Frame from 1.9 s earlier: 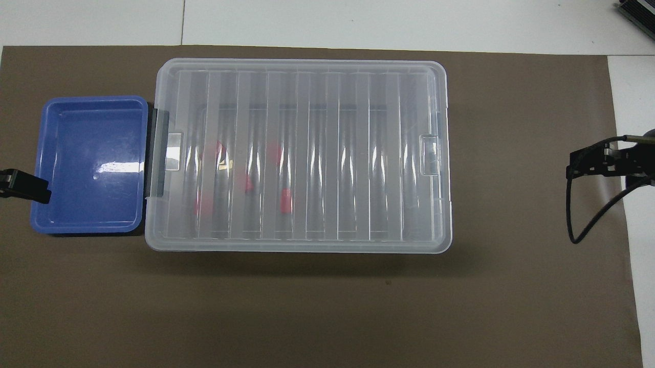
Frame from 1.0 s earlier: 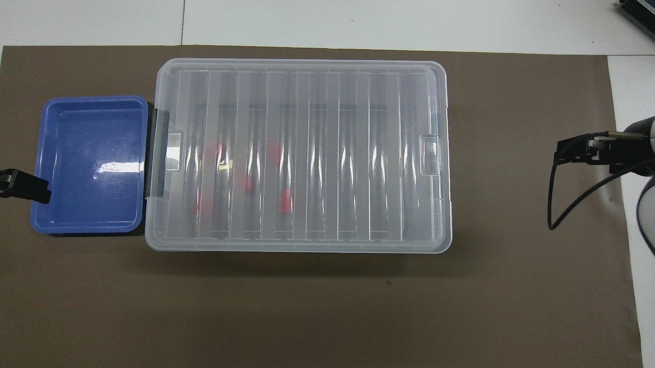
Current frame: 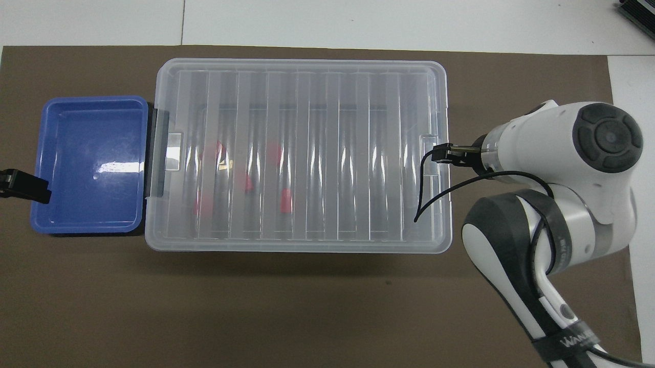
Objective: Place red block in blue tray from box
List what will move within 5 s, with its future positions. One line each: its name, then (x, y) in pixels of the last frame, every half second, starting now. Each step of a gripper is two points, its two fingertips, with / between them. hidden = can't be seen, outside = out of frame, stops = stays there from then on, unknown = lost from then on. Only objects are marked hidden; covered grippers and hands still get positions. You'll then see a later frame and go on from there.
clear plastic box lid: (300, 154) (300, 154) (315, 154) (349, 154) (380, 155) (402, 156) (409, 155) stops
red block: (244, 180) (244, 180) (244, 180) (244, 180) (244, 180) (244, 180) (244, 180) (244, 180) (244, 180) (244, 182) (230, 183)
robot's left gripper: (46, 197)/outside (46, 197)/outside (46, 197)/outside (45, 197)/outside (46, 197)/outside (48, 195)/outside (127, 148)/(76, 165) (216, 164)/(177, 183) (247, 169)/(217, 184) (249, 171)/(229, 182) (241, 178)/(229, 184)
robot's right gripper: (482, 165)/(441, 159) (474, 173)/(433, 168) (490, 171)/(450, 168) (529, 167)/(488, 169) (556, 165)/(516, 170) (581, 163)/(542, 174) (586, 159)/(546, 171) (582, 158)/(537, 160) (570, 172)/(521, 166) (600, 163)/(545, 155) (604, 170)/(549, 161)

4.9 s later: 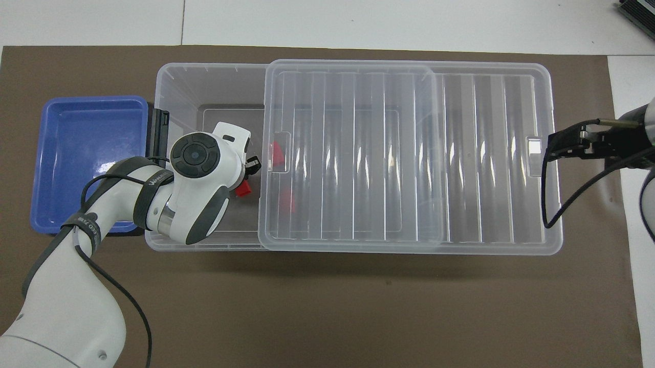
clear plastic box lid: (409, 155) (409, 155) (409, 155) (409, 155) (409, 155) (409, 155) (409, 155) (409, 155) (404, 155) (390, 155) (355, 155)
red block: (242, 185) (176, 174) (101, 166) (61, 173) (92, 185) (96, 187) stops
robot's left gripper: (243, 176)/(232, 182) (209, 163)/(195, 170) (98, 156)/(79, 159) (81, 169)/(66, 170) (101, 178)/(87, 177) (110, 185)/(97, 184) (116, 186)/(91, 185) (94, 171)/(52, 170) (62, 174)/(12, 172) (68, 174)/(16, 170) (77, 173)/(25, 168)
robot's right gripper: (604, 165)/(549, 156) (610, 180)/(555, 171) (614, 180)/(559, 171) (613, 181)/(558, 171) (613, 181)/(558, 171) (607, 173)/(557, 164) (586, 158)/(579, 156) (575, 159)/(574, 159) (563, 167)/(562, 167) (536, 165)/(536, 165) (500, 167)/(500, 167)

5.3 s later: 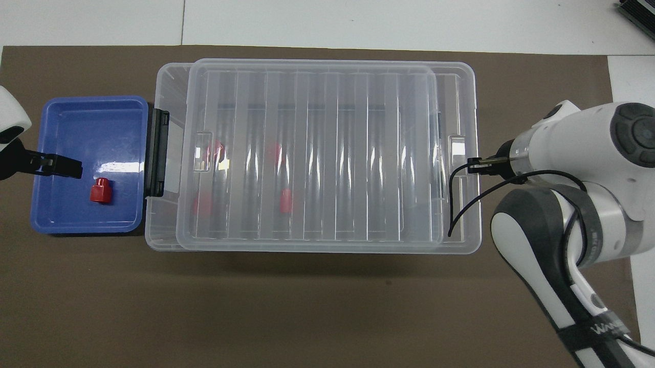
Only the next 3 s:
clear plastic box lid: (331, 155) (308, 154) (300, 154) stops
robot's left gripper: (78, 172)/(26, 167) (86, 172)/(34, 165) (81, 171)/(29, 165) (78, 171)/(26, 165) (51, 158)/outside (53, 160)/outside (49, 164)/outside
robot's right gripper: (480, 170)/(479, 170) (458, 172)/(457, 172) (460, 168)/(460, 168) (528, 168)/(521, 167) (602, 163)/(555, 157) (623, 155)/(568, 149) (617, 168)/(562, 162)

